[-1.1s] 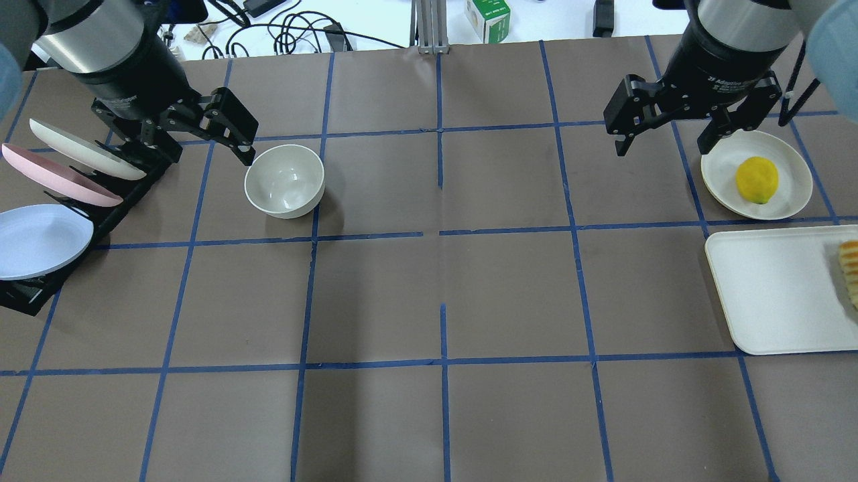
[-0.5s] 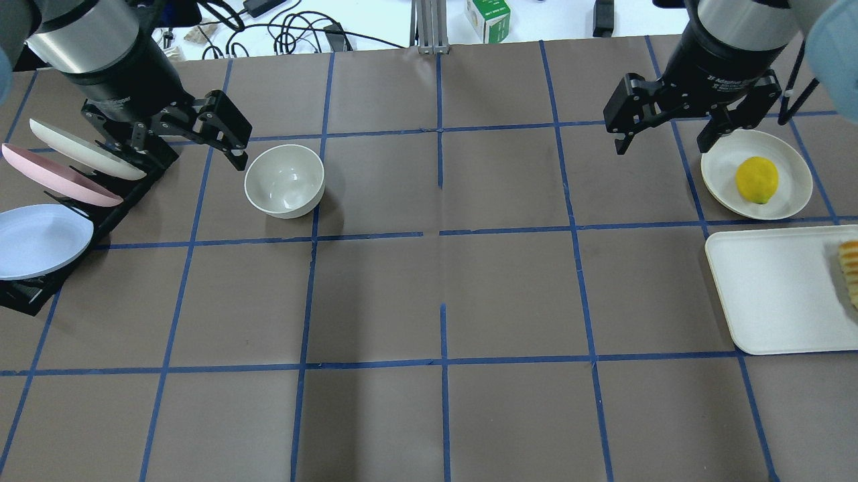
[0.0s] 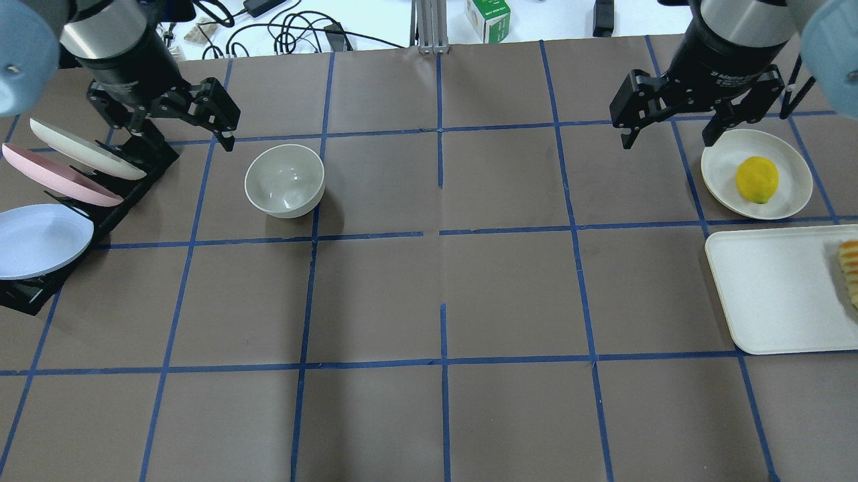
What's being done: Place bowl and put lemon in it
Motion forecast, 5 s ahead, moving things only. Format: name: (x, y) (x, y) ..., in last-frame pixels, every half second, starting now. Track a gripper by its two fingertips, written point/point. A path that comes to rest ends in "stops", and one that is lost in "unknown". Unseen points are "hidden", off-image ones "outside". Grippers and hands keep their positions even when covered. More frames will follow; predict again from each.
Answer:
white bowl: (284, 181) (284, 181) (284, 181) (284, 181) (303, 175) (343, 162) (378, 168) (407, 190) (436, 212) stops
yellow lemon: (757, 179) (757, 179) (757, 179) (757, 179) (757, 179) (757, 179) (755, 175) (751, 167) (746, 159) (665, 161) (566, 164)
robot's left gripper: (169, 144)/(232, 145) (211, 155)/(259, 152) (223, 178)/(265, 174) (239, 190)/(273, 188) (261, 188)/(261, 188) (282, 170)/(282, 170) (380, 187)/(380, 187) (405, 220)/(405, 220) (403, 222)/(412, 219) (363, 200)/(393, 194) (259, 163)/(295, 161)
robot's right gripper: (630, 141)/(704, 140) (686, 143)/(756, 146) (759, 156)/(825, 152) (773, 154)/(833, 150) (747, 163)/(797, 154) (739, 173)/(786, 163) (736, 178)/(779, 169) (746, 172)/(777, 166) (729, 154)/(763, 150) (641, 139)/(678, 138) (540, 149)/(576, 151)

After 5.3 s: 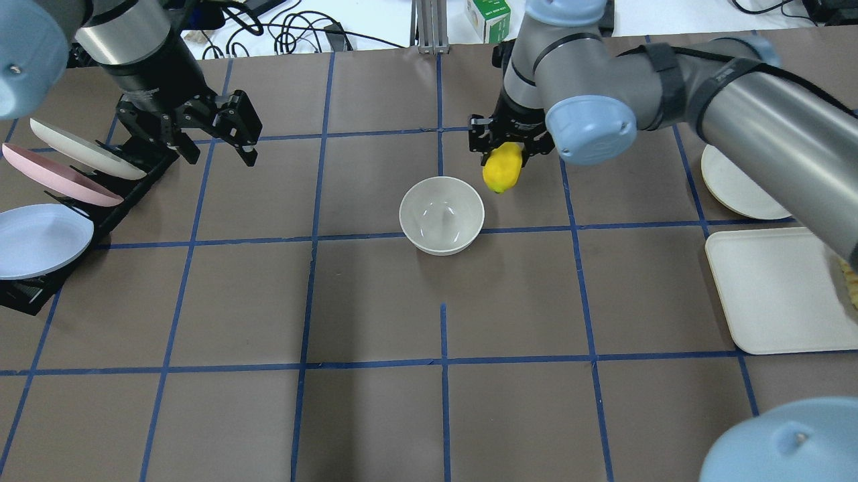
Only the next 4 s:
yellow lemon: (503, 166) (470, 190) (440, 212) (441, 220) stops
robot's right gripper: (486, 161)/(521, 163) (436, 185)/(469, 186) (426, 207)/(458, 208) (426, 217)/(458, 218) (427, 218)/(462, 219) (432, 187)/(482, 189) (527, 157)/(587, 165) (623, 146)/(696, 153) (614, 148)/(689, 156)

